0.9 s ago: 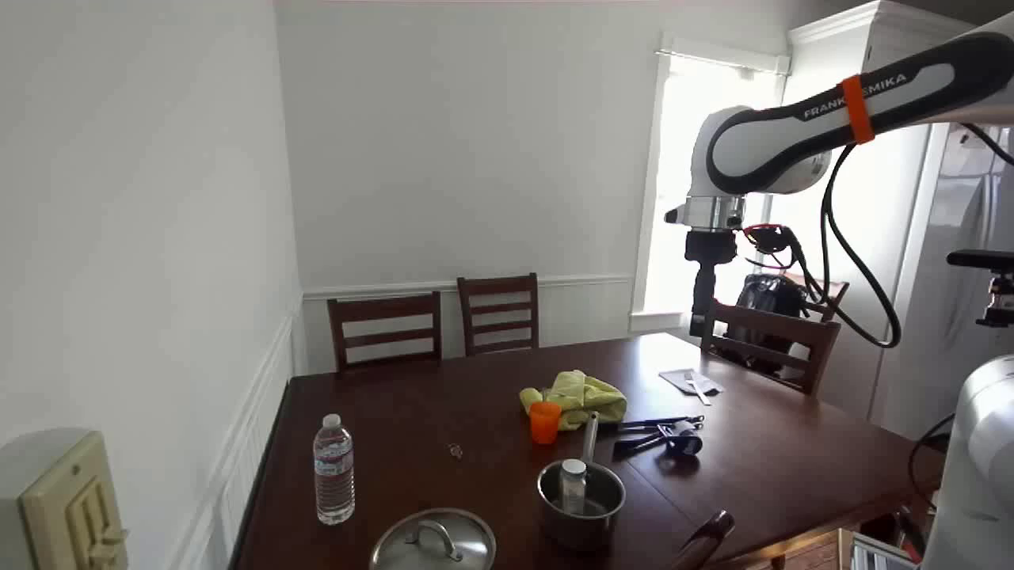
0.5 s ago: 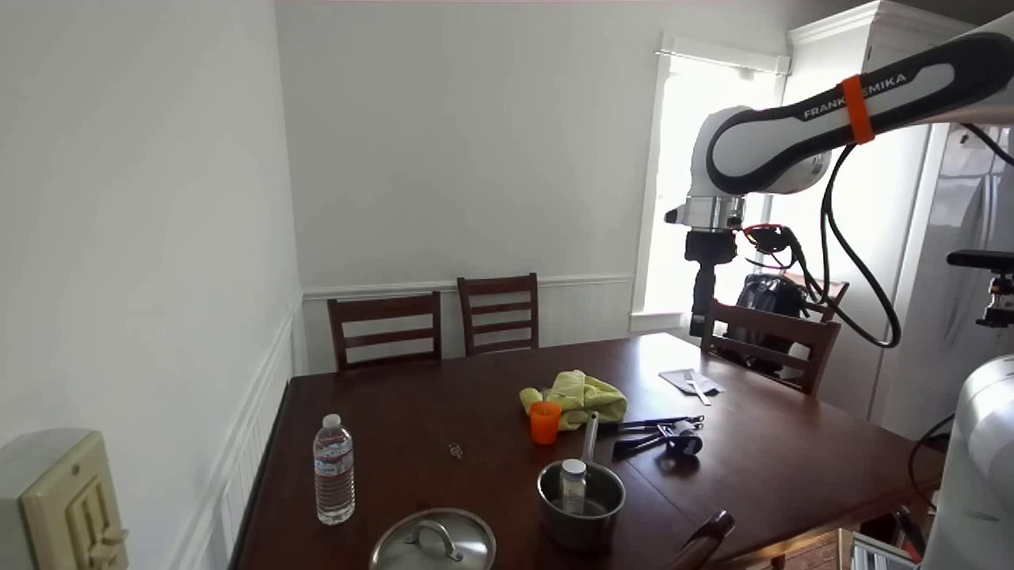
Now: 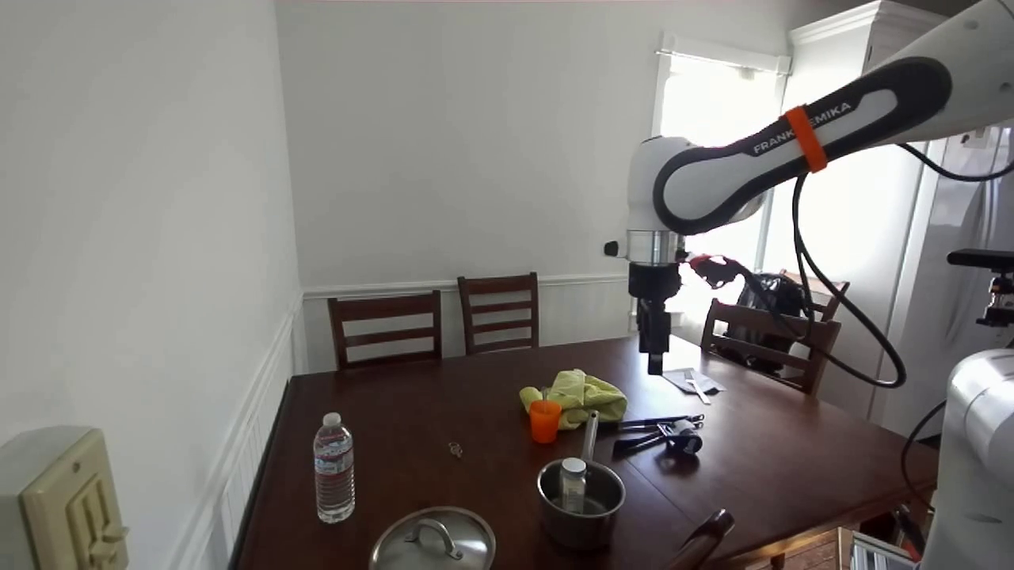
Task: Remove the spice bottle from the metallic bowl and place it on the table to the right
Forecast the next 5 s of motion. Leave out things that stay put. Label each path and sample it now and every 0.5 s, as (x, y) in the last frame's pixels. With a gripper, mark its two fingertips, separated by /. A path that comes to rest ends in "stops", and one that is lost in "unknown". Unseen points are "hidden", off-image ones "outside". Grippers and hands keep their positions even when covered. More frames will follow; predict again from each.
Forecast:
white-capped spice bottle: (574, 491) (574, 491) (574, 491) (574, 491) (574, 491) (574, 491) (574, 491) (576, 486) (594, 437) (652, 379) (710, 380)
gripper: (645, 352)/(653, 373) (596, 407)/(609, 436) (576, 431)/(588, 457) (573, 439)/(576, 470) (576, 450)/(578, 481) (575, 458)/(579, 488) (575, 464)/(579, 491) (576, 472)/(579, 489) (584, 420)/(590, 434) (656, 360)/(658, 370) (726, 369)/(723, 377)

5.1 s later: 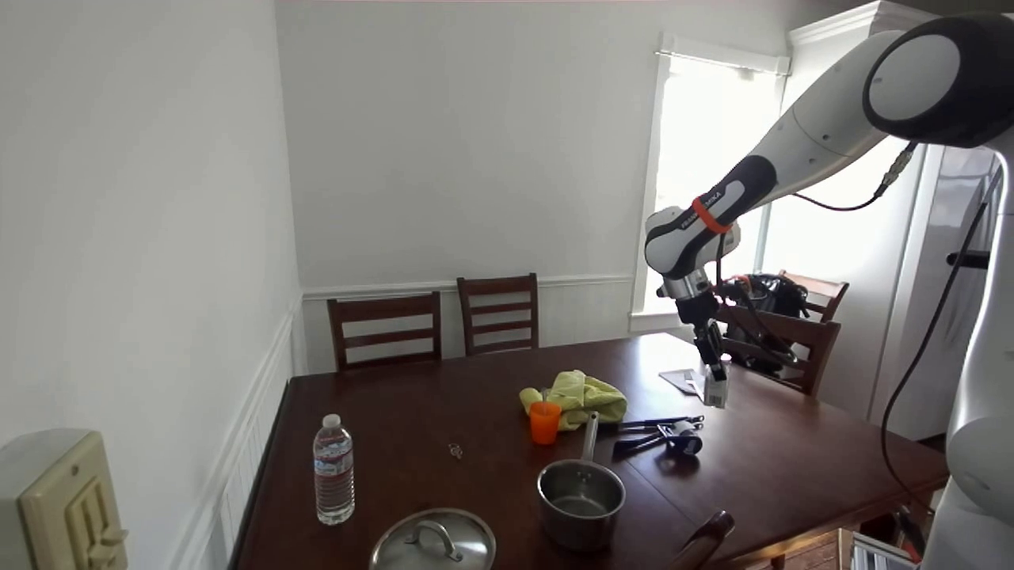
white-capped spice bottle: (716, 382) (715, 358) (701, 360) (677, 360) (641, 377) (635, 385) (642, 400) (656, 396) stops
gripper: (724, 369)/(722, 377) (721, 349)/(724, 358) (703, 349)/(709, 356) (690, 347)/(696, 355) (642, 368)/(648, 376) (639, 373)/(645, 382) (646, 390)/(651, 398) (660, 386)/(664, 395) stops

